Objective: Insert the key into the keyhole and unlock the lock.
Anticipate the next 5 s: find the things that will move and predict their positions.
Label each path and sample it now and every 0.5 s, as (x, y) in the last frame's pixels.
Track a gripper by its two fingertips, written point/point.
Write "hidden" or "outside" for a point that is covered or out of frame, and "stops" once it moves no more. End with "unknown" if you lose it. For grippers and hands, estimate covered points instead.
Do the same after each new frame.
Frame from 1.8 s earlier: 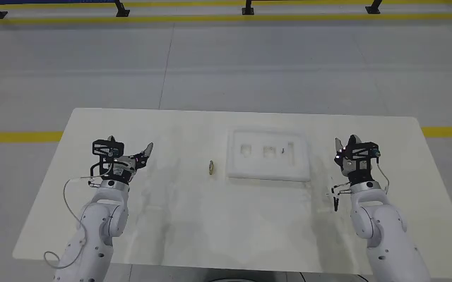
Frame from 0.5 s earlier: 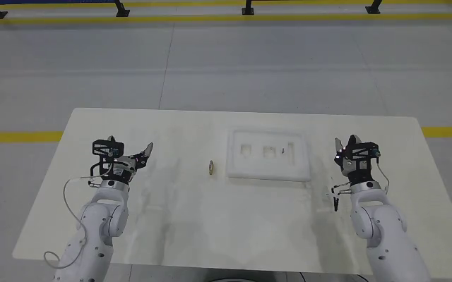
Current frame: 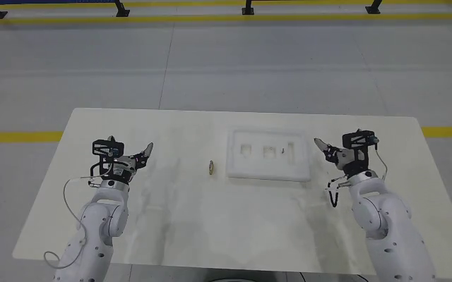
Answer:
right gripper: (314, 138)/(359, 130) (293, 141)/(332, 131) (286, 146)/(319, 138) (280, 150)/(307, 144) (279, 151)/(297, 147) (278, 150)/(292, 146) (279, 152)/(291, 149) (279, 151)/(290, 148) stops

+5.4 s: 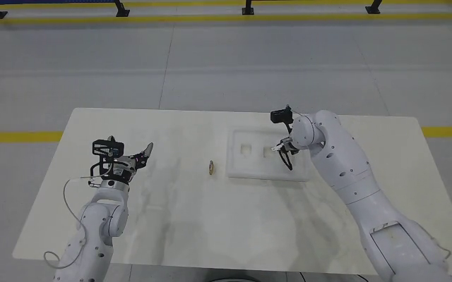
small silver key: hidden hidden hidden hidden hidden hidden hidden (275, 123) (272, 128) (276, 148) (280, 161)
right gripper: (280, 149)/(288, 147) (281, 150)/(287, 148) (281, 149)/(285, 148) (282, 149)/(284, 149) (282, 149)/(284, 148) (282, 147)/(284, 147) (282, 146)/(285, 145) (275, 121)/(277, 122) (275, 127)/(275, 129) (279, 146)/(279, 149) (282, 159)/(282, 162)

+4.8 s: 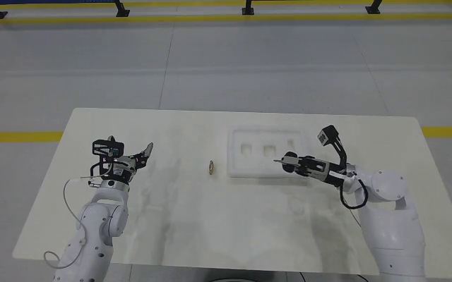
brass padlock: (211, 168) (211, 168) (211, 168) (211, 168) (211, 168) (214, 168) (215, 169) (216, 169) (215, 168) (210, 161) (207, 155)
left gripper: (112, 136)/(152, 143) (133, 133)/(172, 143) (186, 147)/(222, 159) (193, 157)/(225, 169) (196, 158)/(224, 169) (210, 164)/(213, 166) (212, 165)/(215, 166) (213, 165)/(215, 166) (212, 164)/(215, 165) (207, 157)/(209, 158) (203, 150)/(204, 152)

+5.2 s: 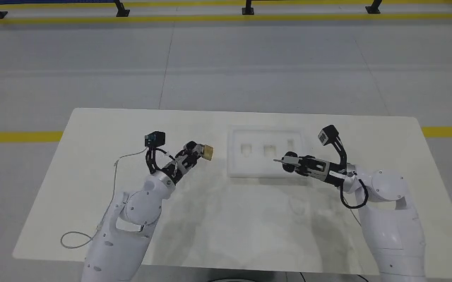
small silver key: (280, 161) (280, 161) (278, 158) (275, 153) (264, 154) (254, 155) (247, 152) (244, 151) (250, 153) (254, 158) (252, 159)
brass padlock: (206, 152) (210, 151) (217, 150) (227, 149) (228, 149) (230, 149) (230, 150) (230, 149) (231, 150) (233, 156) (235, 157)
left gripper: (201, 147)/(201, 149) (204, 146)/(204, 149) (211, 145)/(211, 148) (220, 144)/(220, 147) (221, 144)/(221, 147) (223, 144)/(223, 147) (223, 145)/(223, 148) (223, 145)/(223, 148) (224, 145)/(224, 148) (227, 150)/(227, 153) (229, 151)/(229, 154)
right gripper: (282, 159)/(282, 162) (282, 159)/(282, 162) (281, 157)/(281, 160) (278, 152)/(278, 155) (267, 153)/(267, 156) (256, 153)/(256, 156) (250, 150)/(250, 153) (246, 149)/(246, 152) (253, 152)/(253, 154) (257, 156)/(257, 159) (254, 158)/(254, 160)

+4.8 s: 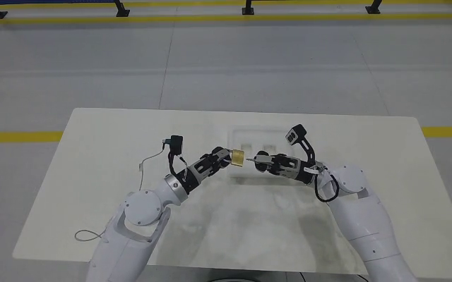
small silver key: (252, 160) (251, 159) (251, 158) (251, 157) (252, 161) (256, 169) stops
brass padlock: (234, 157) (236, 157) (236, 156) (236, 156) (236, 159) (237, 166) (240, 169) stops
left gripper: (229, 152)/(229, 154) (230, 150)/(230, 153) (230, 149)/(230, 152) (231, 151)/(231, 153) (231, 154)/(231, 157) (232, 161)/(232, 163) (235, 163)/(235, 166) stops
right gripper: (255, 158)/(255, 161) (254, 157)/(254, 160) (254, 156)/(254, 159) (253, 156)/(253, 159) (255, 159)/(255, 162) (258, 167)/(258, 170) stops

